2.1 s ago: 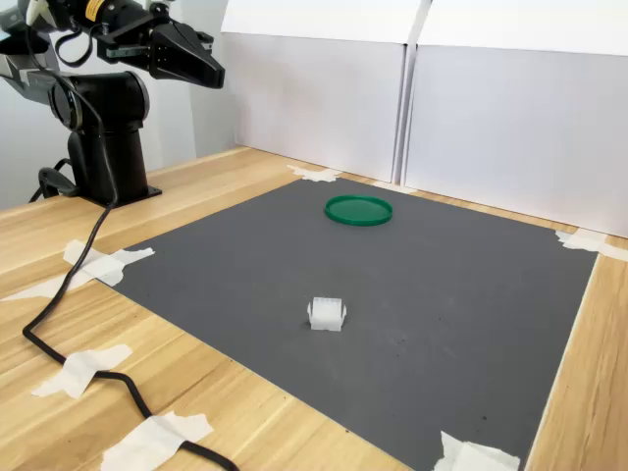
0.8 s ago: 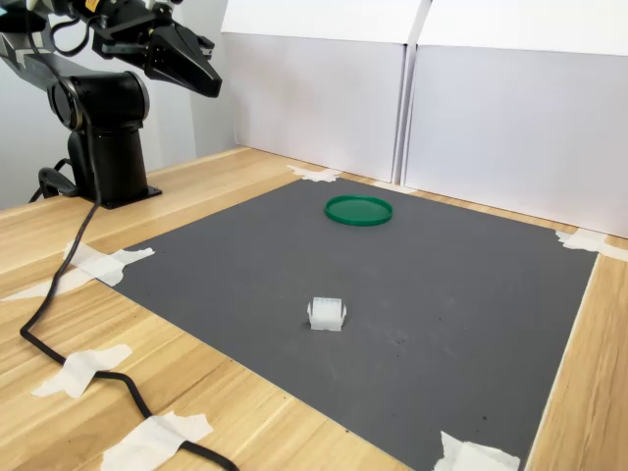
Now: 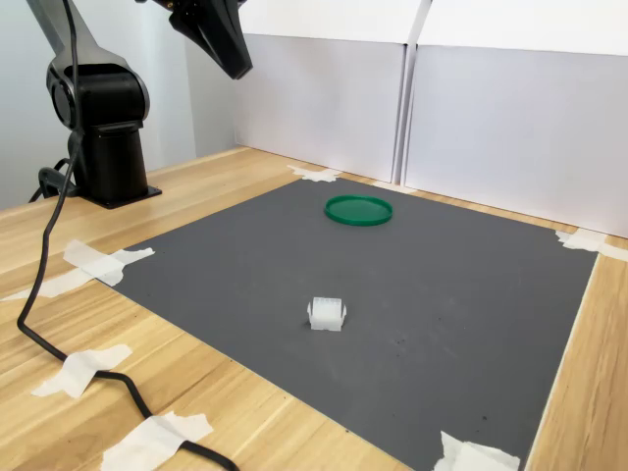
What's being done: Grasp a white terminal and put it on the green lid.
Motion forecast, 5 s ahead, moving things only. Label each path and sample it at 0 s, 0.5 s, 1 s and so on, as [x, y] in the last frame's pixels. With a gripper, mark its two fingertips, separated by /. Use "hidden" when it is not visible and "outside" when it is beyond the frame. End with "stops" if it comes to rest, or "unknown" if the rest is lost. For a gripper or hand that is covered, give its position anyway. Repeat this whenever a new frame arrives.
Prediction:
white plastic terminal: [327, 314] [327, 314] [327, 314] [327, 314] [327, 314] [327, 314] [327, 314] hidden hidden [329, 301] [341, 243]
gripper: [244, 79]/[244, 79] [264, 100]/[256, 103] [289, 93]/[269, 105] [292, 133]/[282, 155] [284, 209]/[281, 252] [308, 215]/[310, 256] [317, 259]/[320, 307] [327, 281]/[330, 331] [320, 297]/[321, 349] [319, 320]/[319, 329] [340, 220]/[341, 225]

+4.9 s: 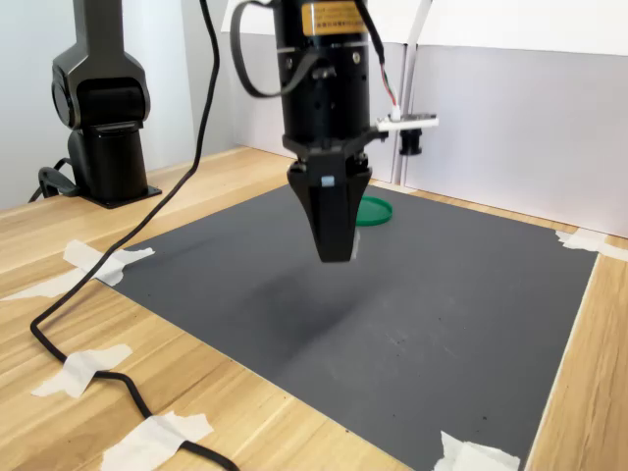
white plastic terminal: [341, 243] hidden hidden hidden hidden [346, 200] stops
gripper: [335, 249]/[335, 254] [375, 131]/[380, 133] [361, 134]/[366, 137] [355, 167]/[360, 169] [351, 185]/[358, 188] [346, 182]/[376, 195] [381, 120]/[393, 121] [361, 8]/[361, 8] [248, 93]/[248, 93] [192, 94]/[192, 94] [185, 78]/[185, 78]

